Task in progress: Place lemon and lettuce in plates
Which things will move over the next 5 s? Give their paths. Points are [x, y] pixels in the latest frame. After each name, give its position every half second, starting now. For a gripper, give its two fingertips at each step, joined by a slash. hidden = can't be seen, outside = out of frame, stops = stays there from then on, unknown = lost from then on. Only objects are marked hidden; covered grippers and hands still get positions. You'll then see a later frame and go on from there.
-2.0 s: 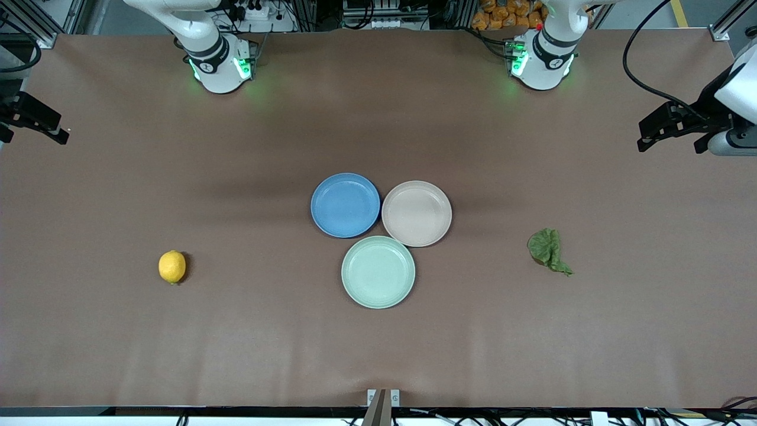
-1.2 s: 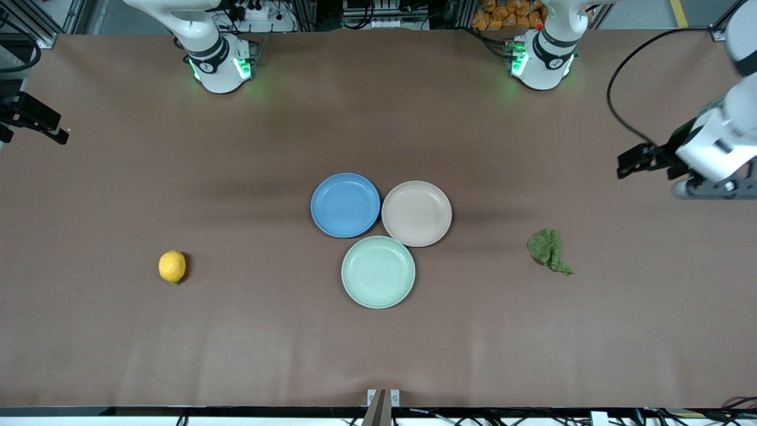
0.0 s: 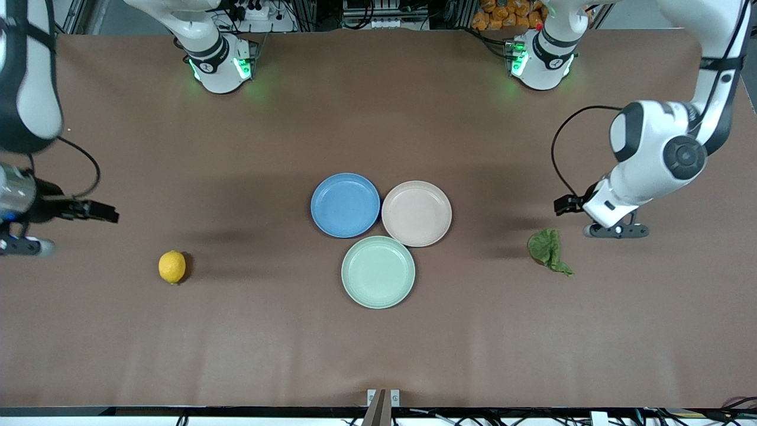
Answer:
yellow lemon: [173, 266] [173, 266] [173, 266] [173, 266] [173, 266] [173, 266] [165, 260] [181, 248] [223, 239] [264, 228] [302, 217]
green lettuce leaf: [549, 251] [549, 251] [549, 251] [549, 251] [539, 248] [524, 242] [464, 220] [423, 212] stops
robot's left gripper: [558, 213]/[592, 213] [541, 225]/[572, 226] [539, 234]/[564, 235] [546, 239]/[554, 239] [549, 241]/[550, 241] [520, 224]/[520, 224] [457, 204]/[458, 204] [420, 195]/[420, 194] [415, 207]/[433, 200] [434, 207]/[467, 192] [520, 203]/[562, 193]
robot's right gripper: [76, 216]/[116, 218] [107, 246]/[143, 249] [126, 259]/[158, 263] [143, 261]/[173, 265] [159, 264]/[187, 268] [168, 265]/[186, 267] [161, 259]/[180, 261] [178, 246]/[199, 248] [216, 238]/[236, 243] [256, 226]/[275, 233] [294, 213]/[313, 222]

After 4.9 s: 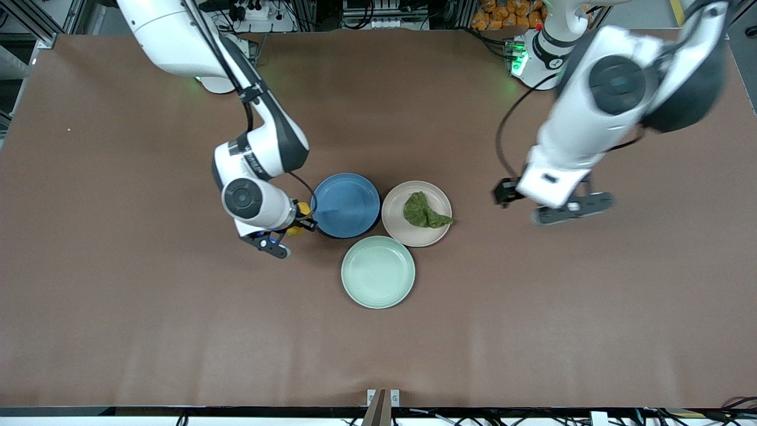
yellow lemon: [298, 218] [323, 214] [344, 201] stops
robot's left gripper: [504, 204]/[545, 194] [576, 189]/[622, 180] [628, 176]/[678, 169] [637, 166]/[688, 161] [640, 160]/[692, 155] [631, 153]/[682, 149] [624, 151]/[674, 148] [618, 150]/[668, 147] [622, 149]/[673, 148] stops
robot's right gripper: [290, 214]/[308, 223] [315, 209]/[332, 219] [334, 202]/[354, 212] [313, 210]/[340, 225] [254, 231]/[285, 243] [183, 245]/[215, 253] [144, 243]/[176, 251] [166, 222]/[197, 226] [145, 210]/[179, 214] [86, 183]/[127, 189] [43, 154]/[92, 156]

